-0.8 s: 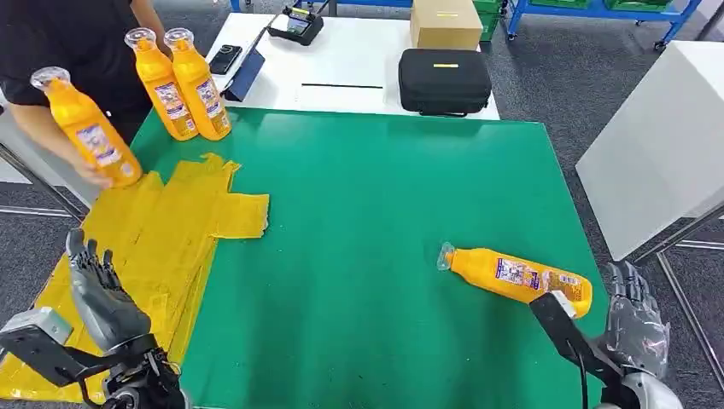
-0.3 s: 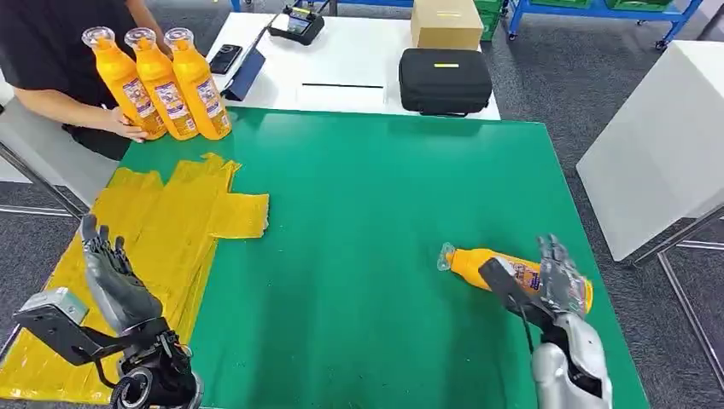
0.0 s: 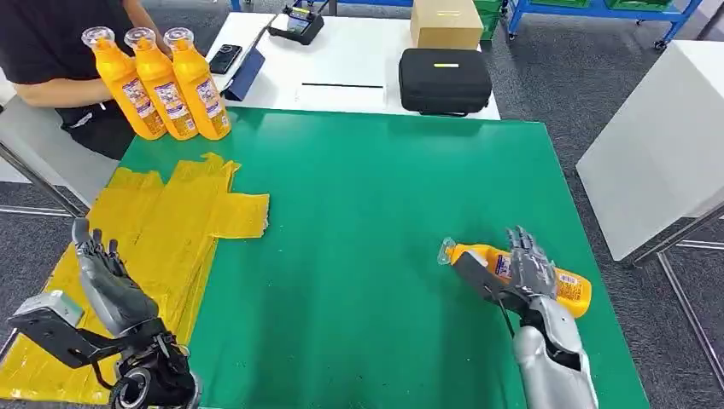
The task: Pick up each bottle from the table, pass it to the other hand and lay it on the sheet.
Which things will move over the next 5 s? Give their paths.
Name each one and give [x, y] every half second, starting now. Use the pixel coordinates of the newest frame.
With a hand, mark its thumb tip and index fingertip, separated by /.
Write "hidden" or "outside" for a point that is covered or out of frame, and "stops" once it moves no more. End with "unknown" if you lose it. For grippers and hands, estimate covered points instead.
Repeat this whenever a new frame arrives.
orange juice bottle: [519, 275] [519, 272] [543, 296] [545, 298] [546, 301] [547, 302] [540, 305] [473, 282] [405, 259] [326, 230] [261, 220]
left robot hand: [83, 258]/[80, 221] [61, 275]/[57, 236] [32, 293]/[28, 252] [37, 292]/[33, 251] [40, 290]/[36, 249] [38, 286]/[35, 245] [40, 281]/[37, 241] [63, 271]/[73, 234] [105, 260]/[122, 224] [187, 253]/[182, 206] [250, 252]/[215, 201]
right robot hand: [493, 282]/[510, 230] [489, 280]/[499, 234] [515, 310]/[526, 266] [528, 315]/[540, 272] [541, 321]/[554, 279] [542, 323]/[555, 282] [539, 328]/[552, 294] [471, 312]/[490, 276] [400, 295]/[424, 255] [324, 273]/[347, 225] [269, 265]/[285, 212]

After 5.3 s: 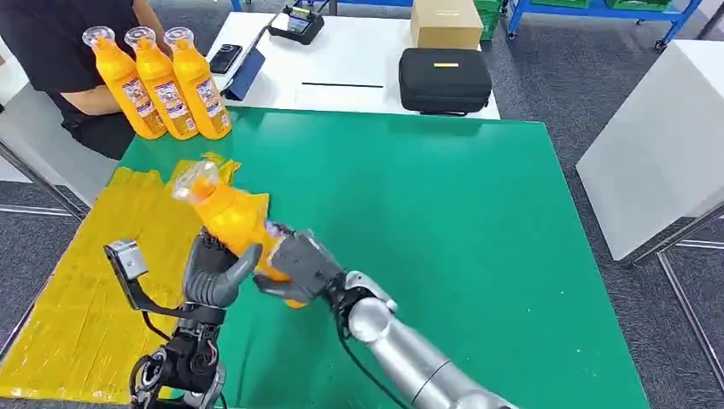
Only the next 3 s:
orange juice bottle: [246, 234] [226, 258] [224, 258] [157, 264] [90, 271] [126, 284] [188, 290]
left robot hand: [257, 247]/[217, 210] [246, 252]/[227, 207] [244, 251]/[223, 212] [198, 268]/[180, 214] [152, 285]/[138, 216] [186, 294]/[179, 231] [233, 304]/[215, 238]
right robot hand: [256, 278]/[271, 225] [240, 303]/[259, 251] [238, 303]/[256, 253] [269, 298]/[282, 238] [301, 293]/[308, 223] [319, 288]/[305, 228] [318, 293]/[298, 235]

